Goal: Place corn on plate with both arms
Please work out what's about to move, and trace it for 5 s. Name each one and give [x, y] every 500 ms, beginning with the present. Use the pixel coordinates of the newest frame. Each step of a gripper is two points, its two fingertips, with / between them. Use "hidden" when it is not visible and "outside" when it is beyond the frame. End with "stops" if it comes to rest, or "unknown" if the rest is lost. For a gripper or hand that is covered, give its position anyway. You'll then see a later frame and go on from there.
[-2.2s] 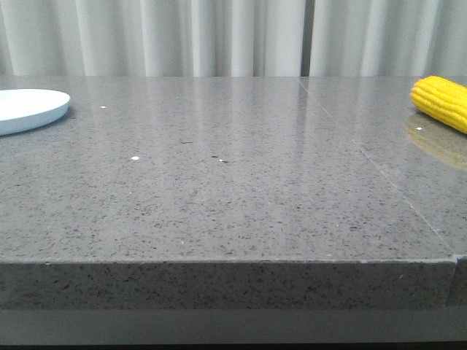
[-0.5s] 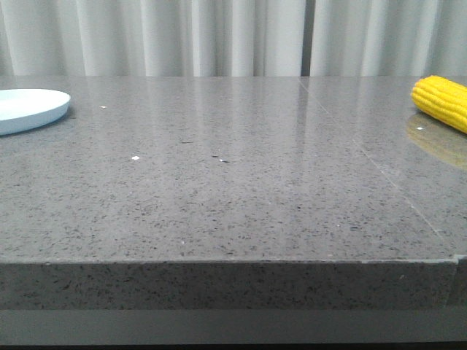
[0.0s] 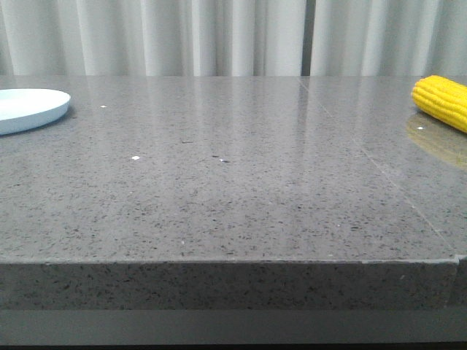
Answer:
light blue plate: [1, 111] [1, 111] [1, 111] [1, 111] [1, 111] [7, 111] [68, 85] [179, 103] [215, 131] [219, 136] [219, 136]
robot's left gripper: outside outside outside outside outside outside outside [129, 49]/[130, 49] [152, 73]/[174, 70] outside outside

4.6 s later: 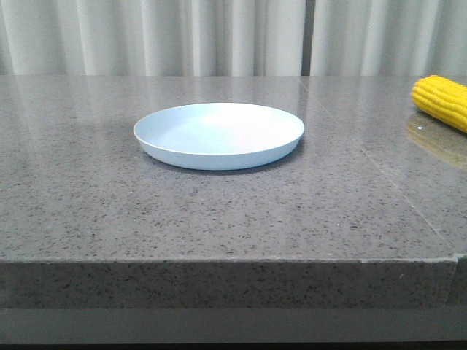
yellow corn cob: [454, 105] [454, 105] [454, 105] [454, 105] [454, 105] [453, 102] [447, 94] [319, 35] [250, 79] [234, 107] [233, 110]
robot's right gripper: outside outside outside outside [456, 50]/outside [433, 115]/outside [434, 108]/[466, 107] [284, 34]/[315, 36] [220, 92]/[253, 98] [204, 95]/[251, 102] outside

